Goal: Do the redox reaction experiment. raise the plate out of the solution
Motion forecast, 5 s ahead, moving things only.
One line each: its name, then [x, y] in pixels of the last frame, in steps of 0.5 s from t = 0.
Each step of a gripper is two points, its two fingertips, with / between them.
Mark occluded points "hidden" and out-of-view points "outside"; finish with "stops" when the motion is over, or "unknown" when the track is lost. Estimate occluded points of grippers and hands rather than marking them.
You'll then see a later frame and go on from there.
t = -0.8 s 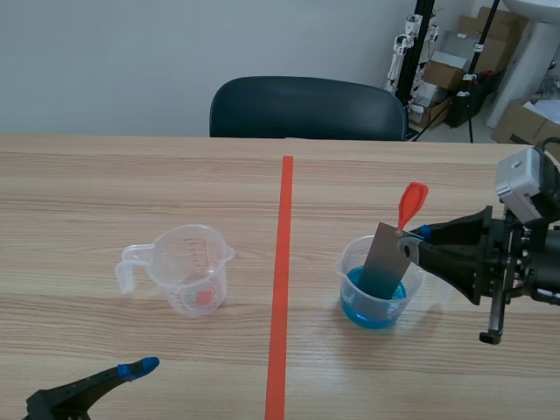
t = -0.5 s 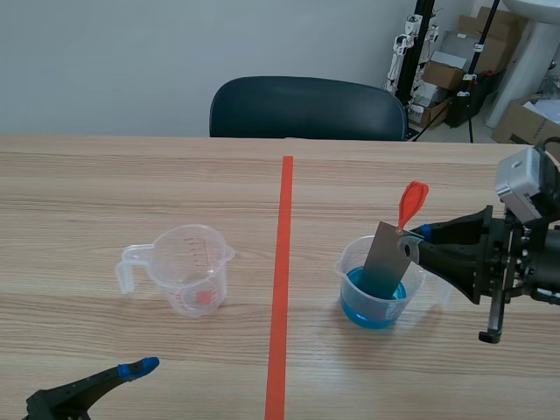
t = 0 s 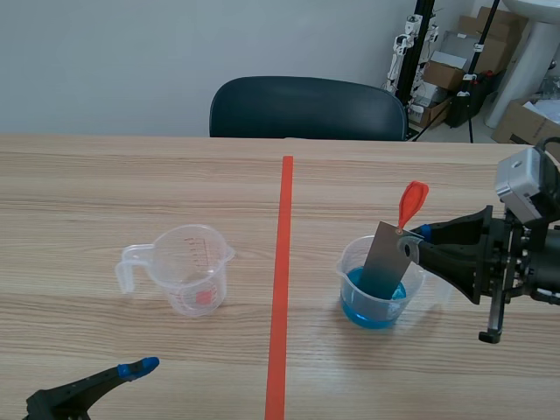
metal plate with red handle: [390, 252] [390, 252] [391, 243] [406, 219] [420, 195] [434, 173] [448, 155] [461, 143] [463, 138] [463, 127] [464, 120]
robot's left gripper: [155, 375]/outside [155, 375]/outside [155, 375]/outside [155, 375]/outside [155, 375]/outside [84, 353]/outside [23, 328]/[23, 328] [88, 266]/[88, 266] [202, 281]/[202, 281] [281, 234]/[281, 234] [333, 218]/[333, 218]
robot's right gripper: [410, 243]/[410, 242] [410, 243]/[410, 242] [413, 234]/[413, 234] [438, 210]/[439, 210] [452, 177]/[453, 176] [466, 153]/[466, 153] [489, 123]/[489, 122] [498, 114]/[498, 113] [502, 105]/[502, 104] [496, 100]/[496, 100] [500, 84]/[500, 83]

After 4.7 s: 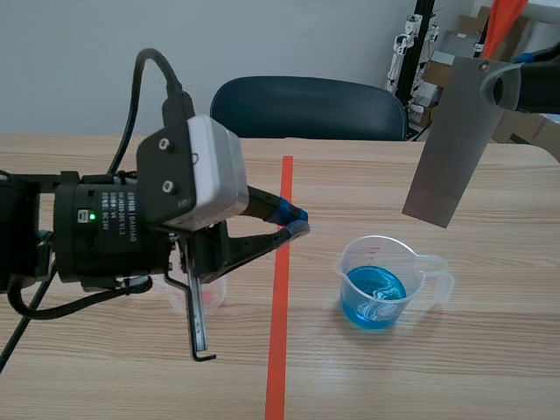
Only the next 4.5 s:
robot's left gripper: [300, 225]/[300, 225] [330, 219]/[330, 219] [339, 181]/[339, 181] [348, 189]/[348, 189] stops
robot's right gripper: [500, 84]/[500, 84] [500, 84]/[500, 83] [500, 83]/[500, 83] [501, 73]/[501, 73] stops

